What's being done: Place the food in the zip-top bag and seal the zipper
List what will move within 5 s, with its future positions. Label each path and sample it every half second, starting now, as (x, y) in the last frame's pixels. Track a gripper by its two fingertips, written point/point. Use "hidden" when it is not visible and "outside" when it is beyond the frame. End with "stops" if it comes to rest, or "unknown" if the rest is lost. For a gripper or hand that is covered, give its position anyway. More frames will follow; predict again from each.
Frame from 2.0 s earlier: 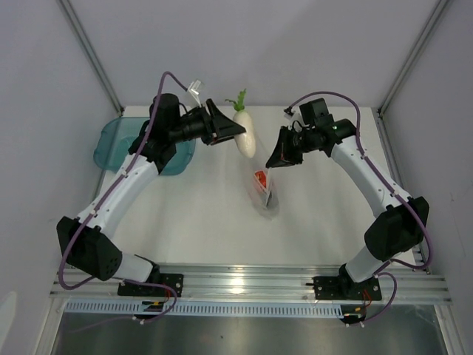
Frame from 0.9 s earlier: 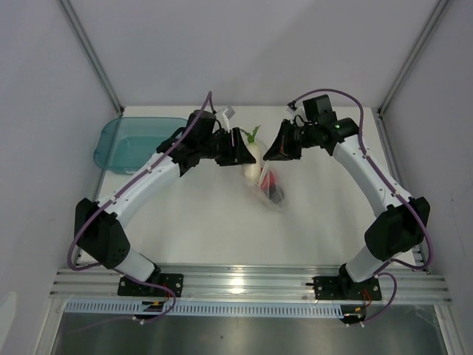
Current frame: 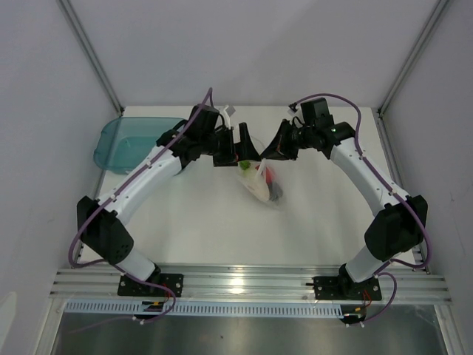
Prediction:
white radish with green leaves: (256, 183) (256, 181) (258, 183) (256, 184) (254, 193) (255, 206) (253, 210) (251, 211) (253, 210) (257, 206) (253, 209)
clear zip-top bag: (261, 176) (259, 172) (261, 174) (259, 170) (257, 175) (259, 188) (259, 193) (257, 196) (258, 198) (261, 197) (259, 201)
red tomato: (265, 175) (264, 175) (264, 176) (261, 174) (259, 180) (261, 192) (260, 197) (258, 198) (261, 198) (265, 194) (267, 198)
dark round fruit: (274, 192) (273, 192) (273, 194) (266, 196) (257, 204) (255, 216) (251, 222) (250, 224) (254, 223) (258, 220) (261, 220)
robot's left gripper: (239, 163)/(260, 159) (223, 153)/(246, 150) (236, 164)/(248, 161) (253, 157)/(253, 157) (256, 159)/(256, 159) (261, 171)/(261, 171) (261, 173)/(261, 173) (258, 170)/(269, 171) (258, 157)/(280, 164) (254, 157)/(279, 167) (263, 169)/(274, 173)
robot's right gripper: (262, 156)/(262, 156) (261, 157)/(261, 157) (261, 160)/(261, 160) (256, 157)/(264, 161) (265, 151)/(272, 154) (268, 144)/(272, 145) (271, 154)/(276, 155) (272, 152)/(272, 152) (276, 149)/(276, 149) (277, 148)/(277, 148) (274, 151)/(274, 151)

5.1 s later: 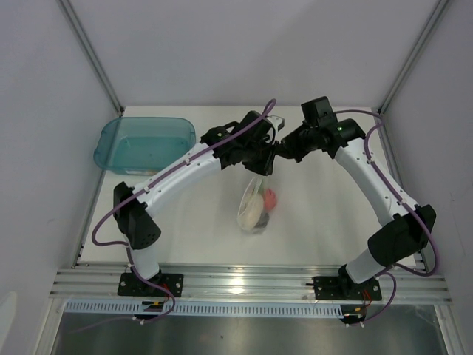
white radish with green leaves: (253, 209) (247, 211) (243, 211) (249, 217) (251, 228) stops
clear zip-top bag: (259, 201) (251, 204) (246, 204) (249, 209) (250, 218) (250, 219) (249, 222) (248, 224) (252, 222) stops
red tomato: (268, 199) (266, 206) (265, 207) (272, 212) (275, 225) (275, 224) (273, 228) (273, 231) (275, 231) (273, 233) (273, 235)
dark round fruit: (261, 220) (254, 225) (250, 223) (254, 227) (257, 240) (257, 239) (255, 243) (256, 243) stops
robot's left gripper: (265, 170)/(272, 172) (261, 177)/(261, 177) (259, 178)/(259, 178) (263, 194)/(263, 194) (261, 199)/(261, 199) (260, 203)/(260, 203) (255, 202)/(259, 206) (249, 178)/(256, 186) (245, 181)/(250, 189) (247, 192)/(249, 197) (250, 197)/(250, 199)
robot's right gripper: (274, 152)/(274, 152) (274, 145)/(283, 155) (270, 157)/(281, 162) (267, 178)/(272, 176) (272, 190)/(273, 187) (269, 190)/(269, 190) (264, 197)/(264, 197) (257, 199)/(257, 199) (250, 203)/(250, 203) (246, 208)/(246, 208) (248, 208)/(248, 208)

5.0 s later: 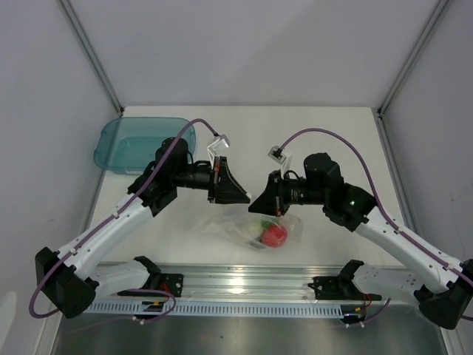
white radish with green leaves: (250, 229) (246, 234) (245, 234) (245, 235) (245, 234) (243, 235) (242, 234) (241, 233) (250, 235) (253, 231) (260, 225)
clear zip-top bag: (253, 226) (249, 229) (248, 229) (248, 229) (248, 229) (246, 229) (245, 228) (243, 227) (253, 226) (255, 223) (263, 217)
red tomato: (273, 234) (271, 239) (271, 236) (271, 236) (271, 237) (268, 238) (267, 237) (266, 236) (276, 232) (278, 228) (286, 225)
dark round fruit: (259, 240) (255, 246) (255, 245) (255, 245) (254, 246) (252, 247) (251, 246) (250, 245) (262, 245) (264, 241) (268, 237)
robot's right gripper: (248, 208)/(248, 208) (249, 210)/(250, 209) (252, 205)/(254, 203) (249, 209)/(249, 209) (249, 208)/(249, 208) (247, 208)/(247, 208) (247, 206)/(247, 206) (245, 203)/(245, 203) (249, 200)/(249, 200) (255, 192)/(255, 192) (270, 182)/(270, 182)

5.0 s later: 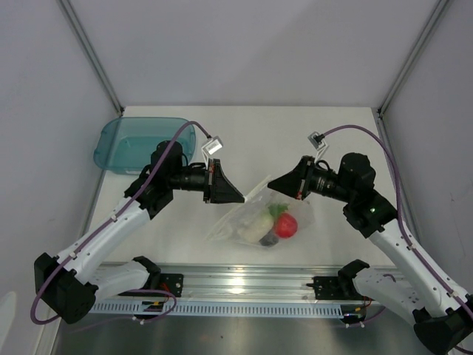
white radish with green leaves: (259, 225) (262, 223) (266, 222) (269, 220) (271, 221) (271, 219) (271, 220) (270, 219) (270, 218) (275, 214) (277, 211)
clear zip-top bag: (263, 217) (267, 215) (271, 213) (274, 211) (276, 211) (276, 209) (276, 209) (276, 209) (276, 208) (279, 206) (280, 202)
red tomato: (285, 226) (288, 224) (291, 223) (292, 221) (295, 221) (294, 216) (295, 217) (293, 216) (294, 214) (301, 211) (300, 207)
dark round fruit: (268, 237) (270, 235) (272, 235) (273, 233) (276, 234) (276, 230) (277, 232) (276, 231) (277, 228) (284, 223) (285, 221)
robot's left gripper: (244, 199)/(244, 199) (243, 201)/(243, 201) (239, 208)/(239, 208) (237, 211)/(237, 211) (235, 213)/(235, 213) (230, 223)/(230, 223) (227, 228)/(227, 228) (225, 231)/(225, 231) (225, 233)/(225, 233) (223, 226)/(230, 233) (217, 212)/(229, 222)
robot's right gripper: (269, 183)/(269, 183) (278, 180)/(278, 180) (288, 178)/(288, 178) (297, 176)/(297, 176) (300, 175)/(300, 175) (297, 170)/(297, 170) stops

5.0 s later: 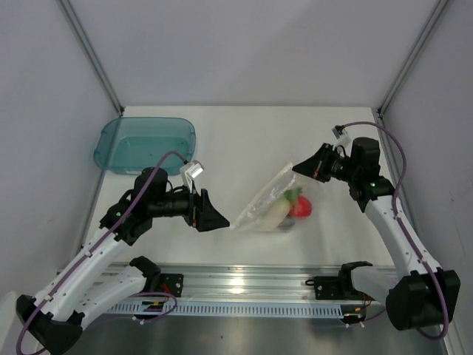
white radish with green leaves: (277, 212) (278, 196) (280, 190) (282, 186) stops
clear zip-top bag: (280, 203) (284, 186) (287, 182) (289, 181) stops
red tomato: (300, 207) (298, 203) (300, 198) (302, 194) stops
dark round fruit: (285, 221) (281, 213) (281, 206) (282, 201) stops
robot's left gripper: (217, 212)/(229, 222) (213, 216)/(225, 226) (213, 218)/(224, 228) (213, 219)/(224, 228) (217, 219)/(228, 226) (223, 205)/(236, 206) (212, 175)/(229, 174) (188, 188)/(203, 188) (191, 198)/(201, 198) (198, 202)/(205, 203) (202, 205)/(207, 206)
robot's right gripper: (294, 167)/(294, 167) (305, 139)/(305, 139) (311, 144)/(311, 144) (317, 148)/(317, 148) (319, 143)/(327, 146) (318, 135)/(339, 144) (298, 178)/(321, 183) (311, 203)/(329, 208) (303, 211)/(320, 217) (297, 208)/(311, 213) (299, 205)/(311, 212)

